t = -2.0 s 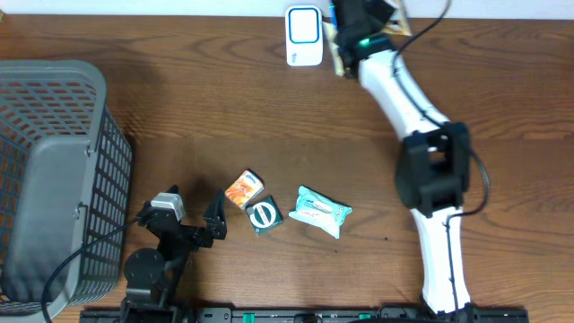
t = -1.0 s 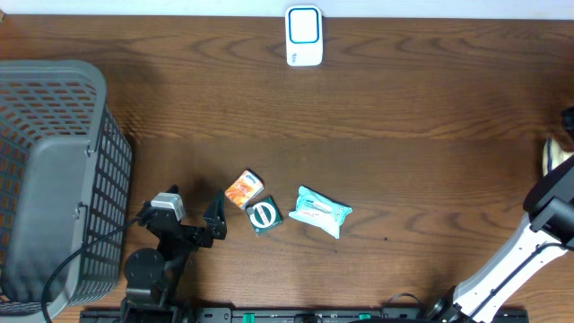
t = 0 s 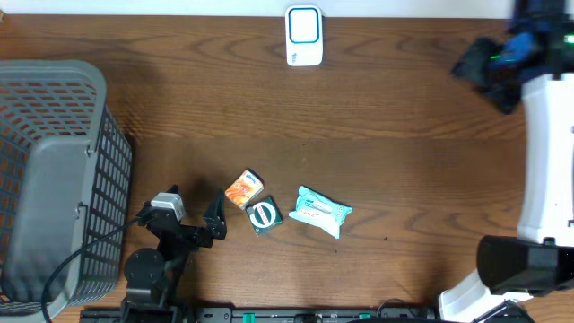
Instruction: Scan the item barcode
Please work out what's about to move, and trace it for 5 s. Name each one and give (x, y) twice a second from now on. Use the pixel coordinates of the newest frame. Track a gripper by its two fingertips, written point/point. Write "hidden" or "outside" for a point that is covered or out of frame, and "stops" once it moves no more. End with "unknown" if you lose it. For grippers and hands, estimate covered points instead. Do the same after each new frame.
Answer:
light teal wipes pack: (320, 212) (320, 212) (320, 212) (320, 212) (319, 212) (317, 210) (309, 206) (306, 203) (305, 200) (306, 180) (307, 122)
robot's right gripper: (449, 77)/(481, 98) (330, 167)/(367, 161) (291, 226)/(319, 198) (306, 224)/(324, 199) (332, 215)/(333, 214) (312, 216)/(312, 215) (305, 211)/(305, 211) (302, 205)/(302, 205) (303, 203)/(303, 203) (305, 188)/(305, 188) (301, 111)/(302, 110)

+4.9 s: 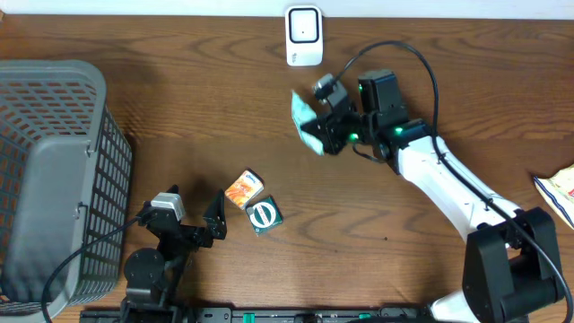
light teal wipes pack: (307, 122) hidden hidden hidden (493, 100) (529, 126) (538, 132) stops
robot's right gripper: (303, 126)/(303, 125) (300, 54)/(300, 53) (294, 20)/(295, 19) (333, 48)/(333, 48) (475, 77)/(475, 77) (541, 118)/(542, 118) (528, 93)/(572, 112) (398, 66)/(439, 80) (285, 167)/(322, 154) (253, 222)/(288, 204) (243, 224)/(282, 210)

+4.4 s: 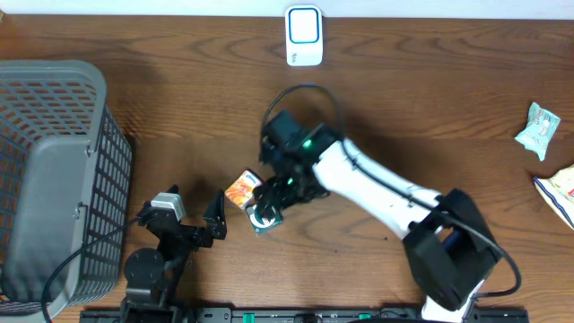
dark green box with white ring: (264, 215) (264, 215) (264, 215) (274, 211) (312, 195) (321, 193) (321, 193) (321, 194) (322, 199) (323, 200) (319, 190)
robot's right gripper: (260, 214)/(295, 197) (243, 226)/(281, 210) (246, 229)/(284, 216) (268, 219)/(296, 212) (304, 198)/(334, 196) (308, 202)/(334, 199) (313, 205)/(333, 202) (312, 205)/(332, 202) (310, 209)/(329, 206) (315, 209)/(329, 208) (313, 202)/(323, 198)

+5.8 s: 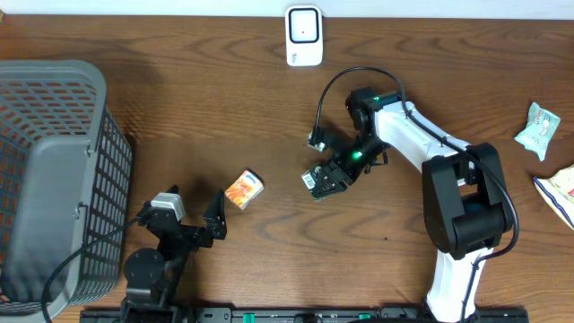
dark green box with white ring: (317, 182) (321, 185) (324, 188) (327, 192) (328, 200) (324, 210) (311, 172) (301, 66) hidden hidden hidden
robot's right gripper: (316, 194)/(324, 184) (315, 191)/(340, 168) (313, 165)/(350, 184) (317, 178)/(340, 196) (319, 192)/(337, 200) (313, 210)/(330, 221) (299, 174)/(313, 179) (295, 56)/(313, 53) (296, 17)/(316, 14) (297, 6)/(317, 4) (384, 51)/(406, 49)

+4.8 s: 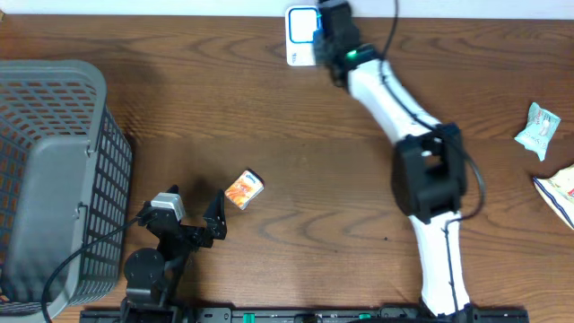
dark green box with white ring: hidden (465, 93) (510, 146) (506, 154) stops
small orange packet: (244, 189) (244, 189) (244, 189) (244, 189) (244, 189) (244, 189) (244, 189) (254, 187) (279, 192) (307, 197) (307, 187)
robot's right gripper: (327, 38)/(347, 35) (459, 90)/(482, 93) (496, 127)/(538, 144) (448, 59)/(484, 85) (279, 144)/(308, 153) (245, 181)/(271, 187) (235, 183)/(259, 190) (247, 196)/(247, 196) (298, 210)/(298, 210) (311, 205)/(311, 205) (310, 174)/(310, 174)

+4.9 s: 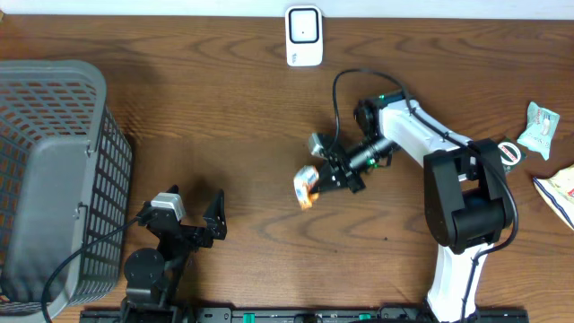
small orange packet: (307, 187) hidden hidden hidden hidden (481, 100) stops
robot's right gripper: (310, 191)/(310, 191) (326, 74)/(326, 74) (328, 21)/(328, 21) (319, 22)/(319, 22) (446, 68)/(446, 68) (469, 110)/(510, 100) (486, 50)/(543, 48) (524, 73)/outside (534, 204)/outside (513, 310)/outside outside

